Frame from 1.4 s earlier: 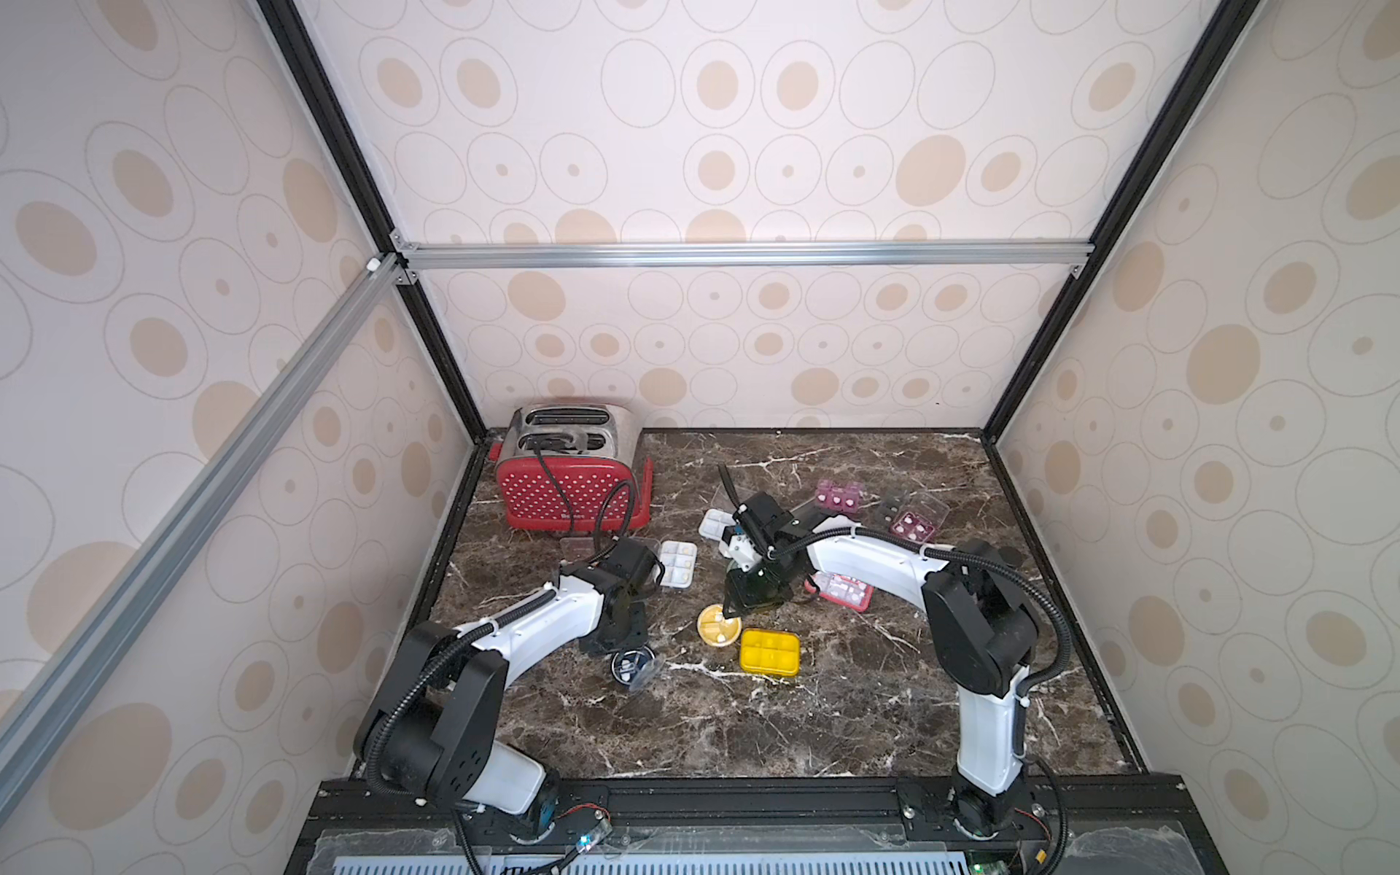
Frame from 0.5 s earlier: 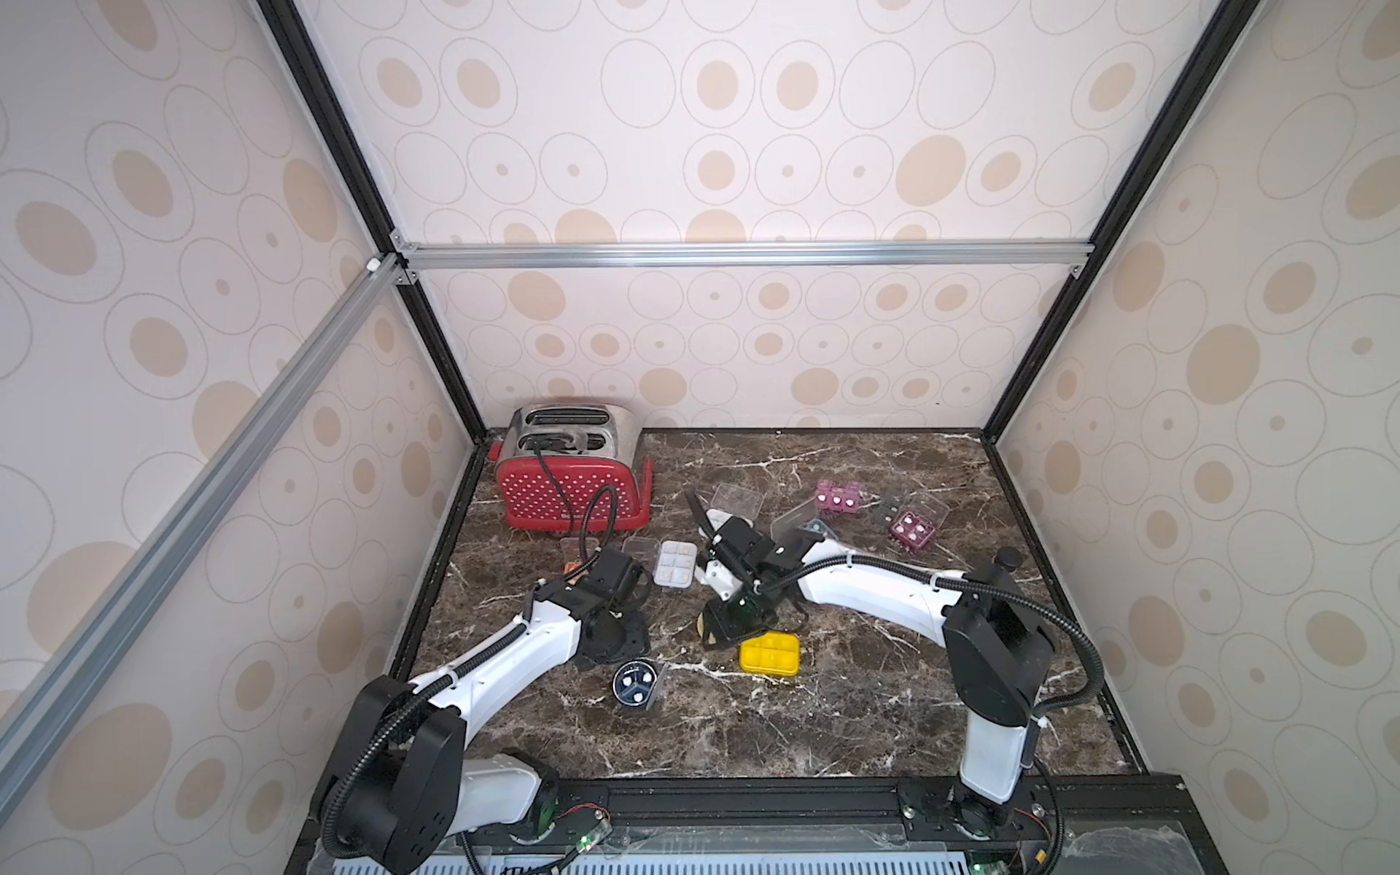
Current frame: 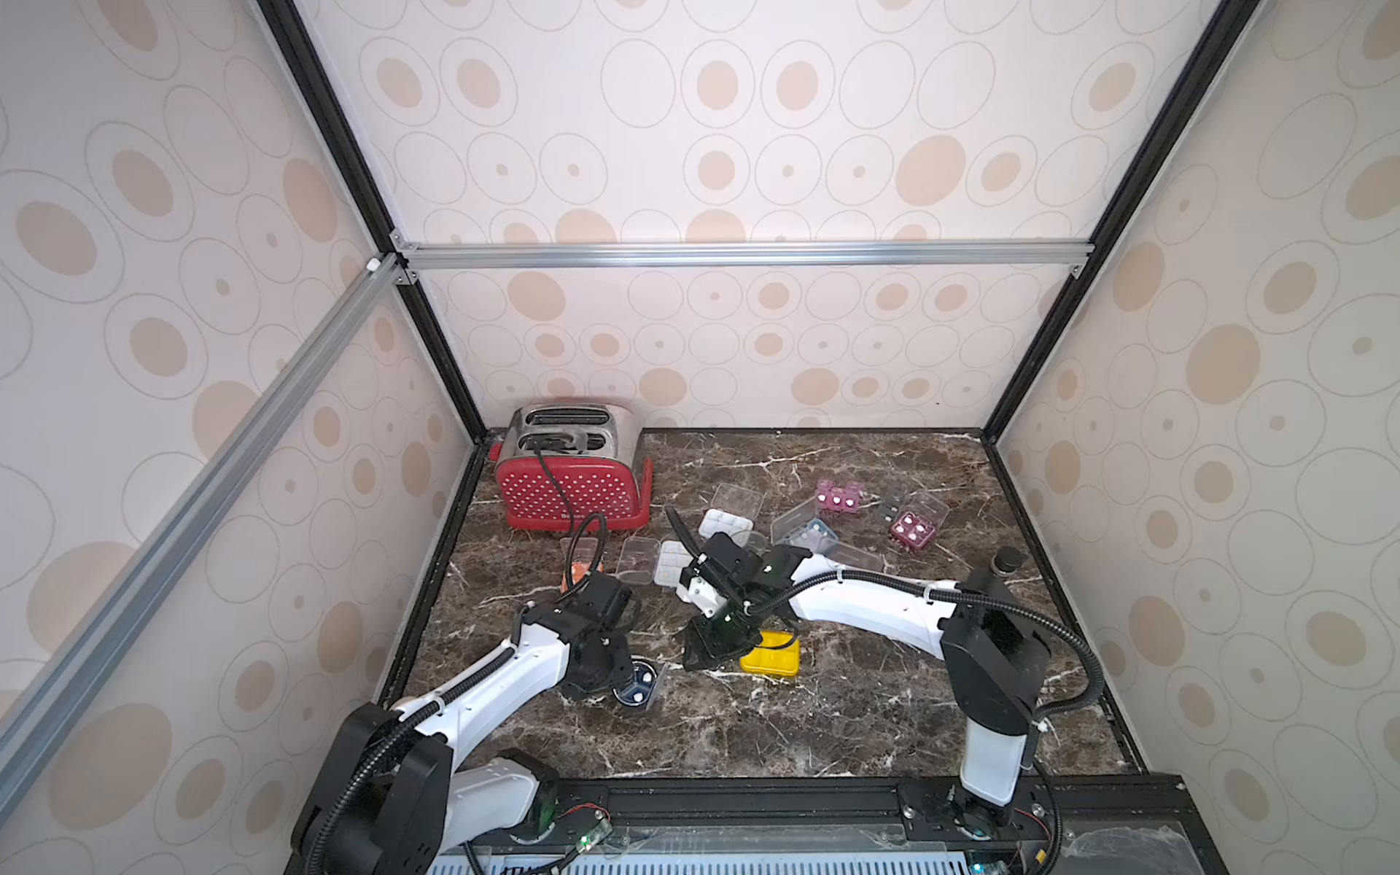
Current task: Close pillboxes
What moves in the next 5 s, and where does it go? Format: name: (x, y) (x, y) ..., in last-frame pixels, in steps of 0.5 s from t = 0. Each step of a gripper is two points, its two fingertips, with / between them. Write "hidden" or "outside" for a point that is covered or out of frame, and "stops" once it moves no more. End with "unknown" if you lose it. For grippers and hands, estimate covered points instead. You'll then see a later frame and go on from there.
dark blue round pillbox: (634, 682) (643, 682) (652, 681) (656, 680) (655, 680) (656, 681) stops
right gripper: (685, 658)/(696, 667) (681, 659)/(692, 668) (678, 660)/(689, 669) (697, 659)/(708, 668) (679, 687)/(690, 697) (676, 681)/(687, 692) (684, 679)/(694, 688) (691, 676)/(702, 685) (692, 661)/(702, 670) (686, 659)/(697, 668) (680, 662)/(691, 671)

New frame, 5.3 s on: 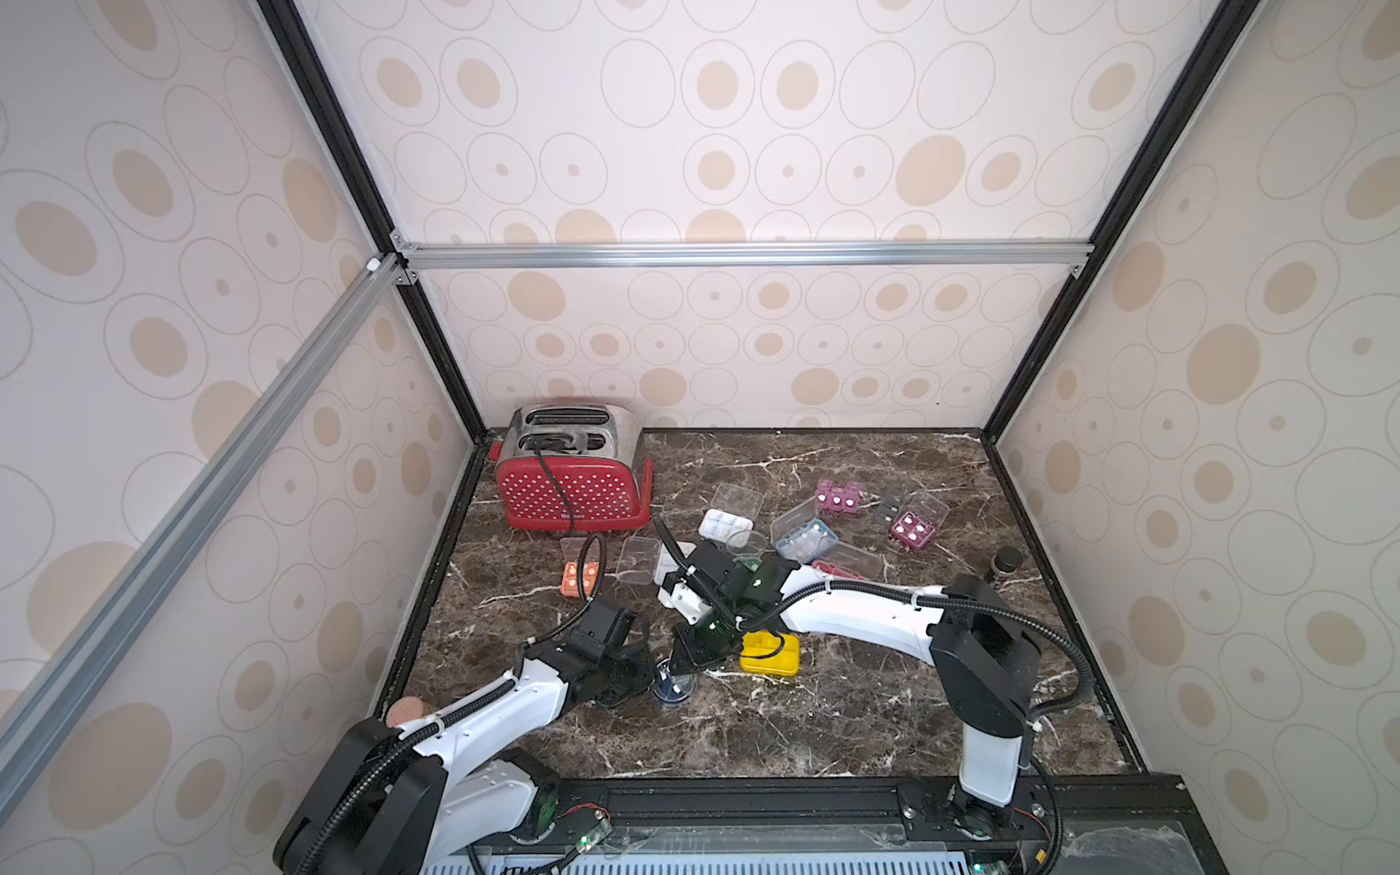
left gripper: (641, 693)/(652, 678) (644, 682)/(652, 667) (652, 674)/(659, 659) (659, 675)/(666, 660) (653, 683)/(662, 669) (647, 691)/(656, 676) (646, 691)/(655, 676) (659, 647)/(668, 635) (745, 554)/(756, 545) (797, 557)/(810, 548) (807, 576)/(820, 569)
right gripper: (672, 665)/(682, 674) (674, 655)/(685, 664) (677, 652)/(688, 660) (677, 658)/(688, 667) (676, 664)/(687, 672) (676, 665)/(687, 674) (673, 665)/(684, 674) (694, 630)/(705, 638) (822, 566)/(836, 573) (881, 533)/(894, 542) (868, 527)/(879, 536)

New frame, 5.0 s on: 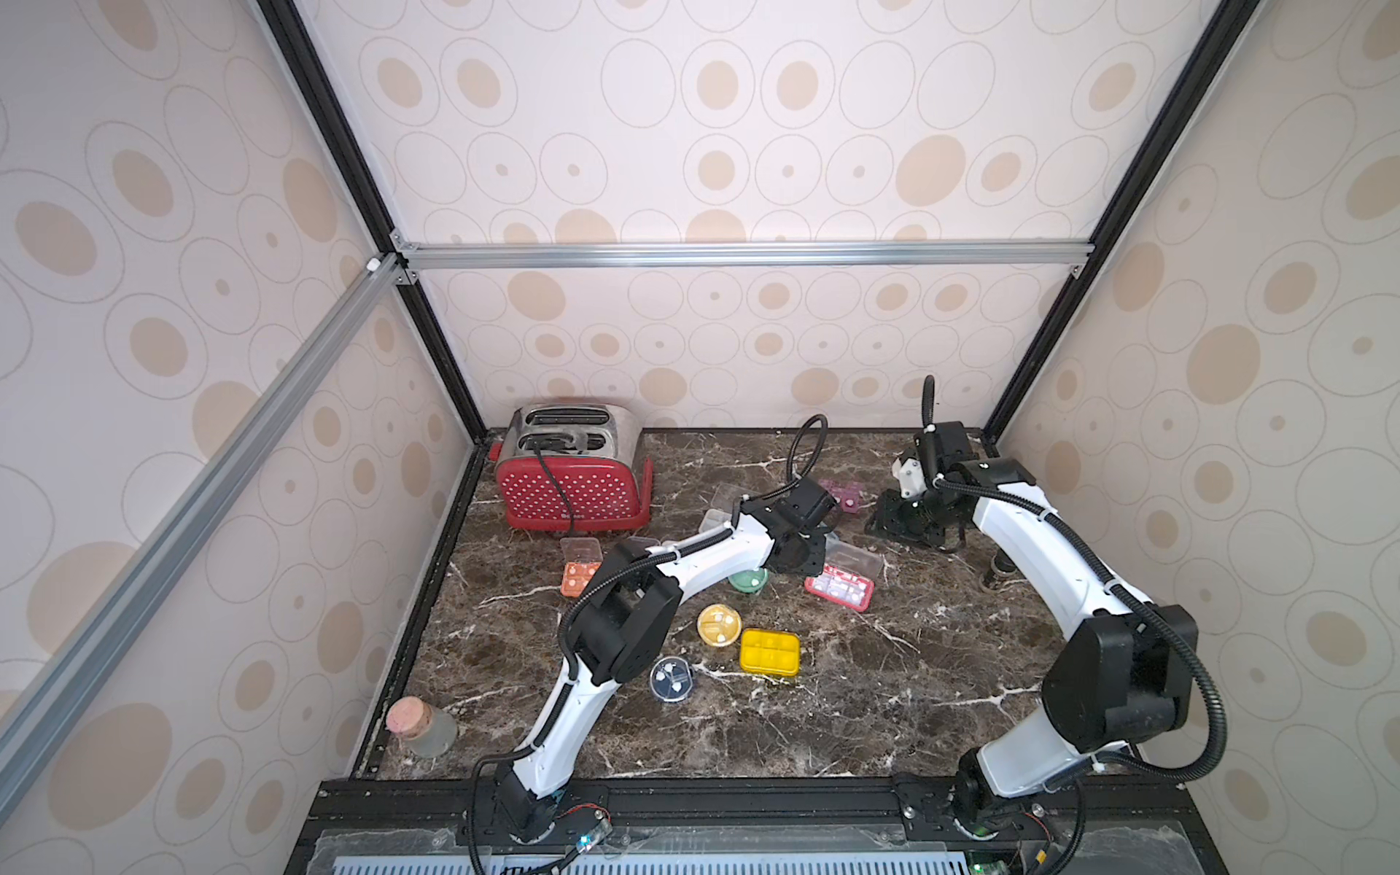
red rectangular pillbox with clear lid: (842, 582) (842, 582) (842, 582) (836, 585) (826, 591) (819, 596) stops
left gripper: (807, 575)/(820, 569) (809, 579)/(823, 572) (811, 582)/(824, 576) (803, 591)/(817, 584) (793, 602)/(807, 595) (787, 608)/(800, 601) stops
right gripper: (868, 527)/(879, 536) (866, 526)/(877, 535) (864, 525)/(875, 534) (860, 529)/(871, 538) (853, 536)/(864, 545) (845, 548)/(856, 556) (837, 566)/(848, 575) (827, 588)/(838, 597) stops

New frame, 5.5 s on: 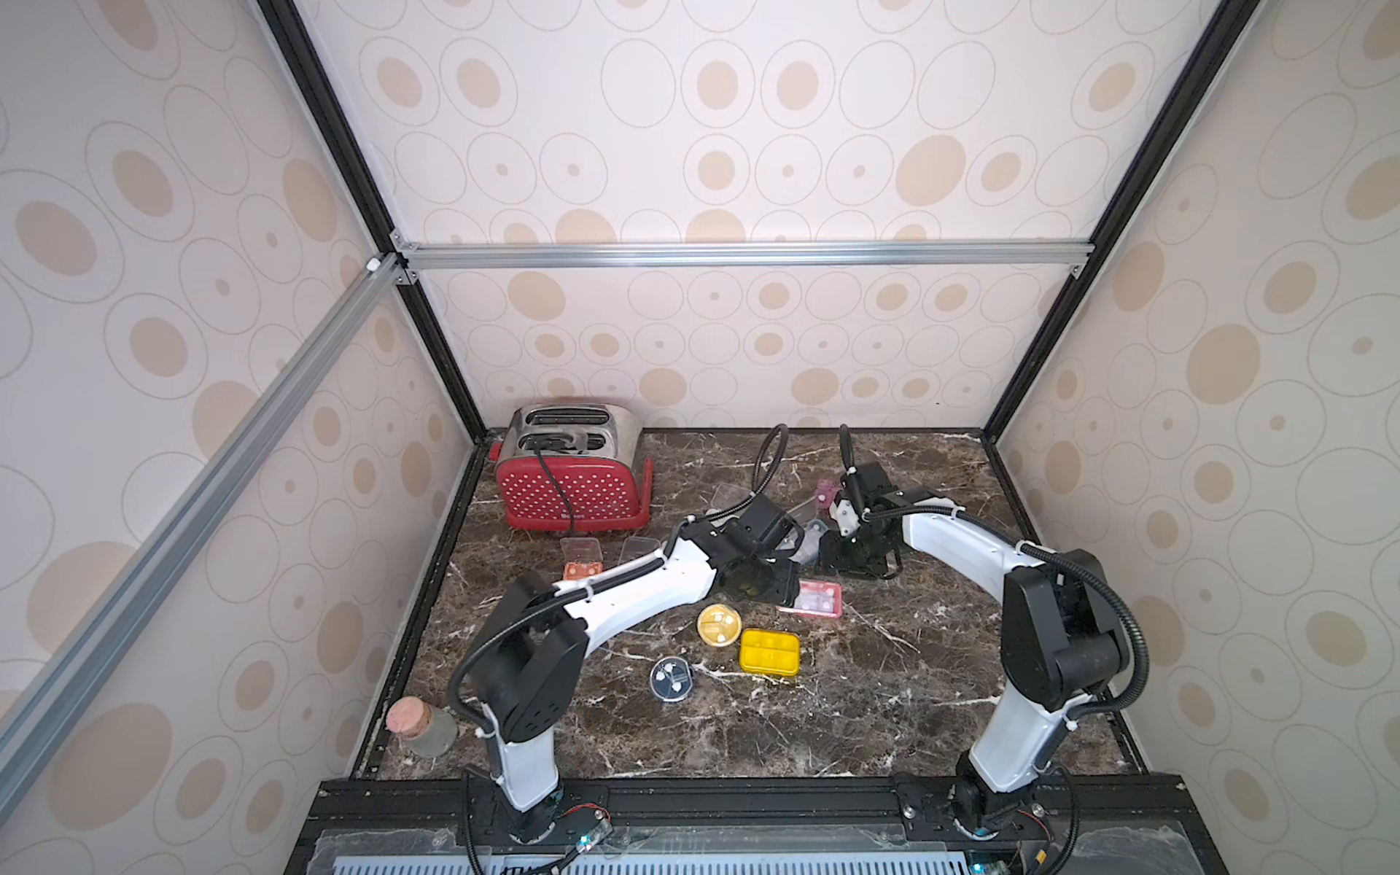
yellow round pillbox: (720, 626) (720, 626) (720, 626) (718, 633) (712, 650) (709, 661) (709, 661) (709, 661) (712, 670) (716, 693) (717, 702)
yellow rectangular pillbox: (770, 652) (770, 652) (770, 652) (770, 655) (770, 664) (775, 681) (782, 698) stops
red rectangular pillbox with clear lid: (812, 597) (807, 597) (804, 607) (807, 623) (818, 649) (826, 673) (828, 685) stops
left gripper: (779, 606)/(792, 599) (728, 637)/(742, 632) (723, 632)/(736, 628) (726, 635)/(739, 631) (741, 648)/(756, 644) (757, 663)/(773, 659) (752, 662)/(768, 658) (720, 641)/(735, 637) (712, 652)/(727, 650) (707, 664)/(722, 661) (679, 656)/(695, 653)
right gripper: (818, 567)/(829, 575) (803, 569)/(814, 577) (788, 581)/(799, 590) (783, 597)/(794, 605) (793, 618)/(805, 626) (801, 638)/(814, 647) (803, 645)/(816, 653) (799, 635)/(812, 644) stops

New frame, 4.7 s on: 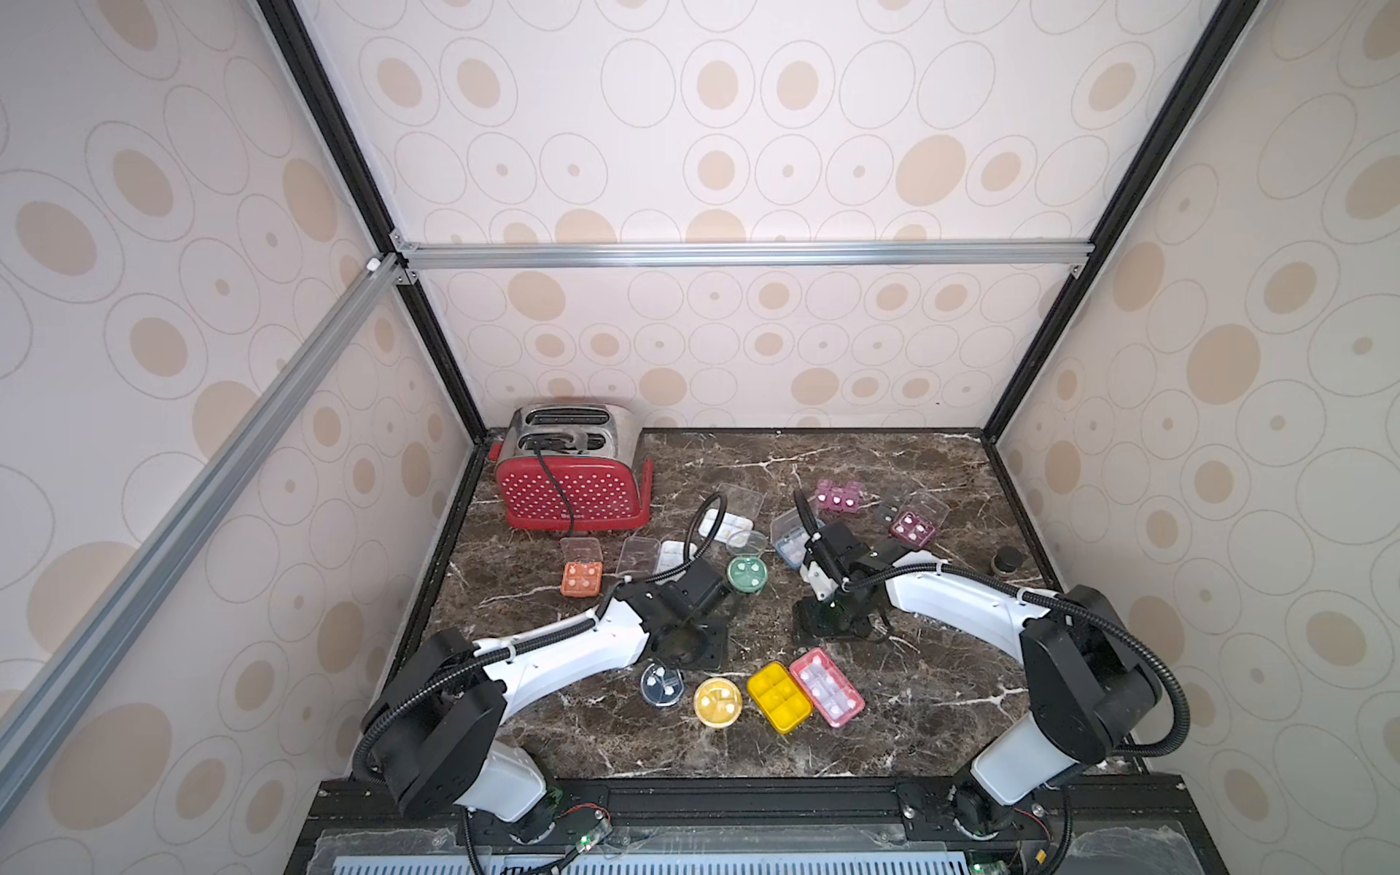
dark blue round pillbox: (663, 685) (663, 685) (665, 700) (667, 705) stops
green round pillbox: (748, 573) (748, 573) (748, 573) (748, 573) (748, 573) (748, 573) (747, 573) (742, 577) (735, 595) (724, 610) (724, 610)
left gripper: (704, 669)/(720, 665) (663, 647)/(678, 645) (661, 678)/(676, 674) (691, 636)/(705, 631) (721, 594)/(734, 588) (731, 578)/(744, 571) (730, 581)/(743, 574) (724, 589)/(737, 582) (713, 602)/(726, 596) (702, 621)/(714, 615) (695, 643)/(706, 633)
right gripper: (796, 628)/(809, 637) (796, 628)/(809, 637) (796, 628)/(809, 637) (804, 613)/(817, 623) (813, 599)/(824, 609) (814, 593)/(825, 604) (814, 593)/(825, 604) (816, 593)/(827, 604) (813, 595)/(824, 606) (790, 591)/(801, 602) (743, 568)/(754, 577)

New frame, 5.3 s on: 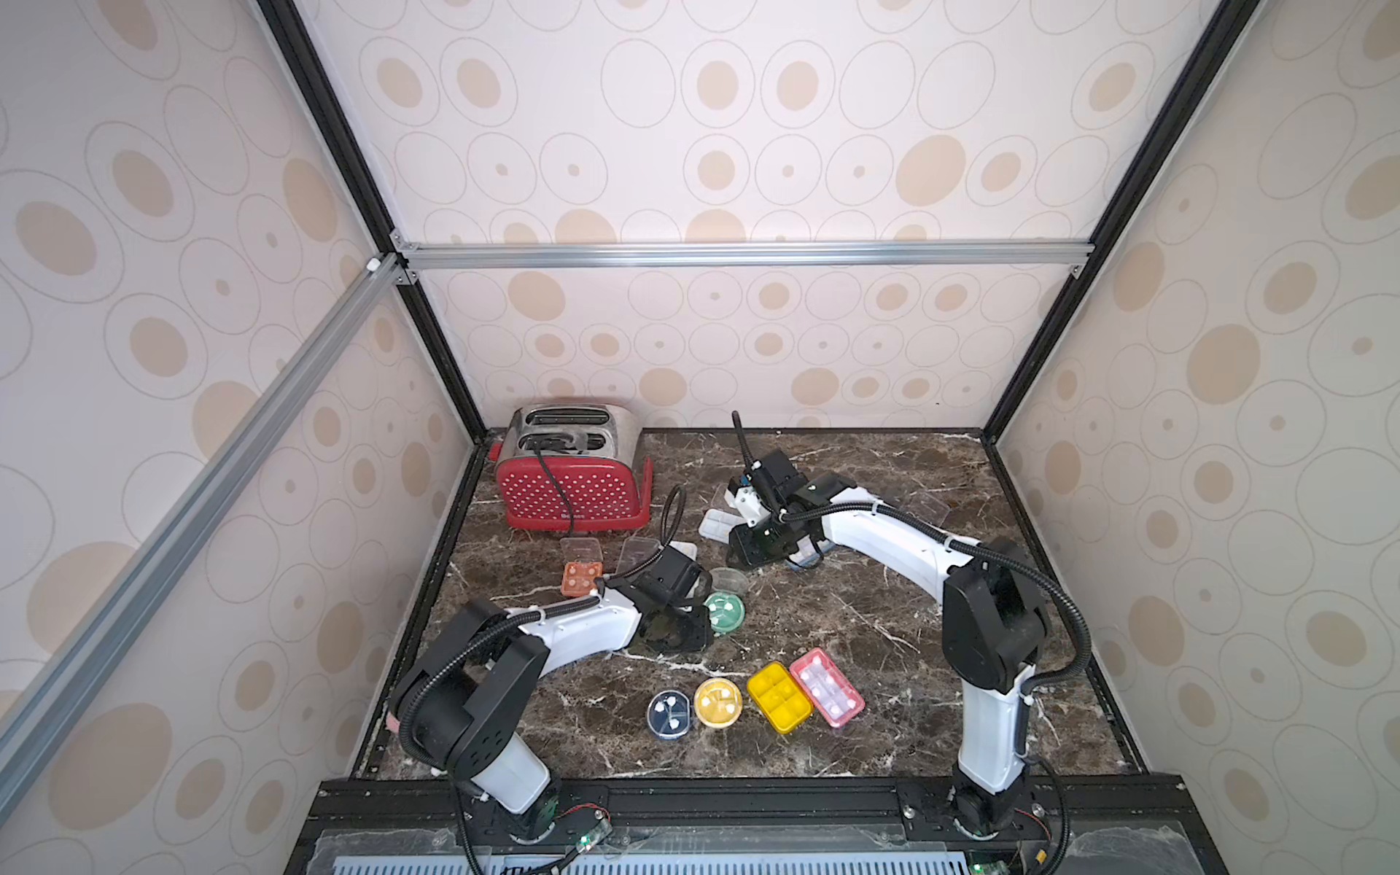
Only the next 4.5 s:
left gripper: (698, 650)/(709, 639) (702, 644)/(713, 633) (706, 641)/(717, 630) (707, 639)/(717, 628) (707, 640)/(717, 628) (708, 606)/(719, 595) stops
right gripper: (728, 560)/(739, 569) (727, 563)/(738, 570) (725, 566)/(736, 574) (722, 582)/(733, 589) (722, 588)/(733, 595) (725, 578)/(736, 584) (733, 581)/(744, 587) stops

